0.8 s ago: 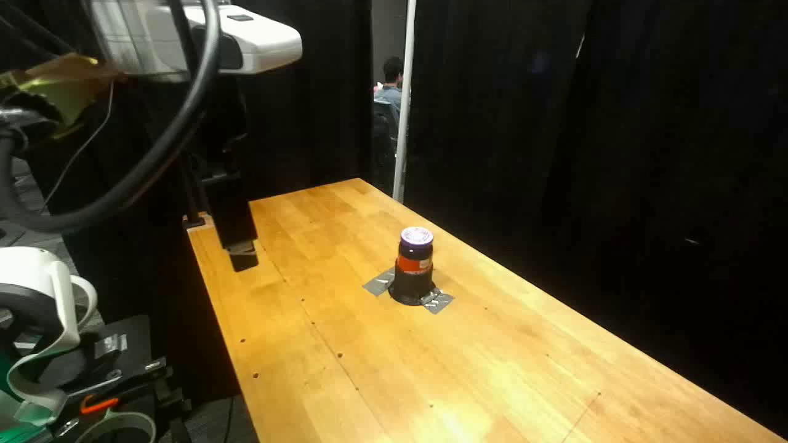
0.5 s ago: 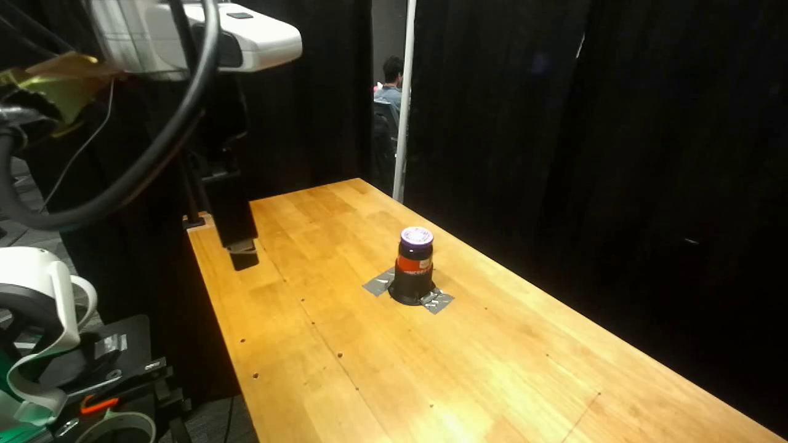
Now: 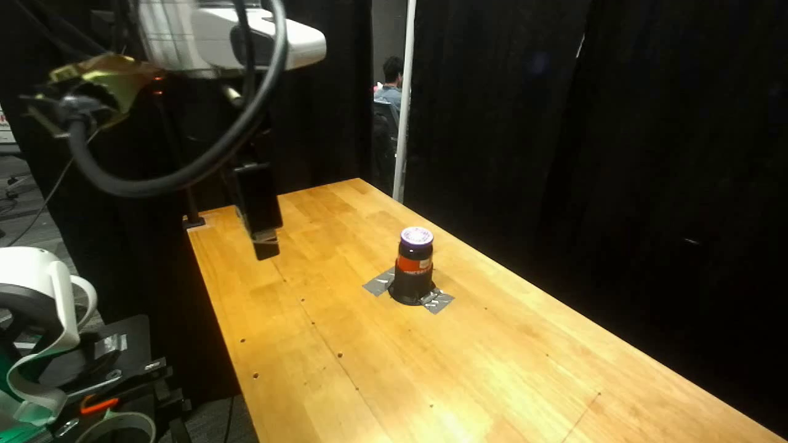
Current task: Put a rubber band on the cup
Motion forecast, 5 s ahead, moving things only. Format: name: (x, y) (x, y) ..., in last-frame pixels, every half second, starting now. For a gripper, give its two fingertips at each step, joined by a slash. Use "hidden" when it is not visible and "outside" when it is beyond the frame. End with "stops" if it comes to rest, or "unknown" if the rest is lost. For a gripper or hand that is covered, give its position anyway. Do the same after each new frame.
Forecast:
thin rubber band: (260, 234) (338, 213) (404, 204) (427, 213) (436, 223) (435, 230) (428, 233) (421, 236) (413, 242) (405, 247) (402, 253)
gripper: (269, 256)/(249, 217) (358, 222)/(326, 198) (420, 225)/(388, 205) (446, 232)/(414, 214) (453, 241)/(421, 223) (451, 250)/(418, 231) (444, 249)/(412, 231) (437, 254)/(405, 235) (427, 261)/(395, 241) (420, 263)/(389, 243) (402, 268)/(379, 252)

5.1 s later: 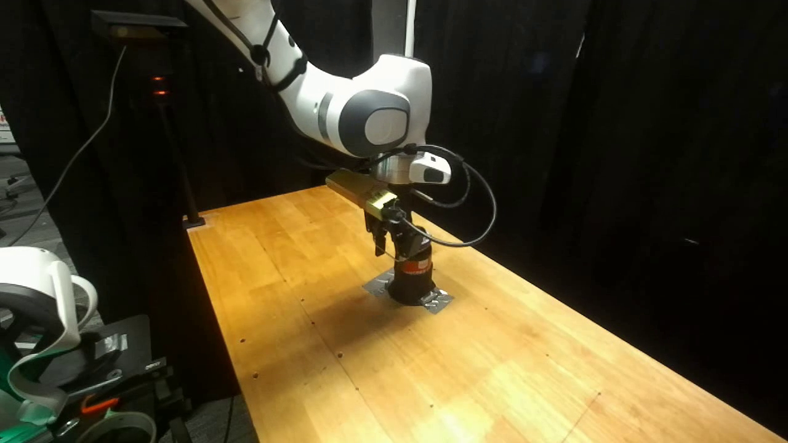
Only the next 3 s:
gripper: (399, 268)/(380, 254) (388, 266)/(384, 263) (400, 266)/(394, 262) (398, 255)/(391, 252) (395, 251)/(388, 249) (403, 242)/(396, 241) (403, 250)/(397, 249)

